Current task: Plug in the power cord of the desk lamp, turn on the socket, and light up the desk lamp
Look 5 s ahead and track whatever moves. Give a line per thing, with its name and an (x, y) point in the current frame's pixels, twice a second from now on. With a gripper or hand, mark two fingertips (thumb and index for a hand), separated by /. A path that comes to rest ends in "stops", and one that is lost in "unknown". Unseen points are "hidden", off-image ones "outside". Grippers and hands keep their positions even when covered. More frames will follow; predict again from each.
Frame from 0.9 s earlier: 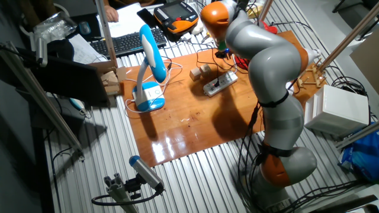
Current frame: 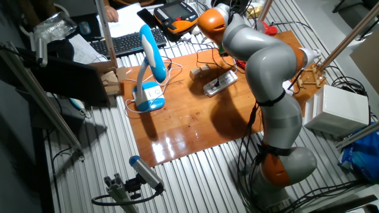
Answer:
gripper: (231, 56)/(231, 56) (234, 54)/(234, 54) (236, 54)/(236, 54) stops

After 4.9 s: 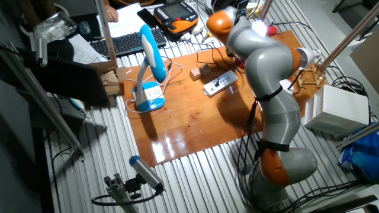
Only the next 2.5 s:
human hand: (117, 15)/(117, 21) (117, 15)/(117, 21) (117, 15)/(117, 21) (117, 15)/(117, 21) (117, 15)/(117, 21) (137, 18)/(136, 26)
gripper: (239, 56)/(239, 56) (235, 54)/(235, 54) (231, 58)/(231, 58) (227, 65)/(227, 65) (228, 69)/(228, 69) (227, 70)/(227, 70)

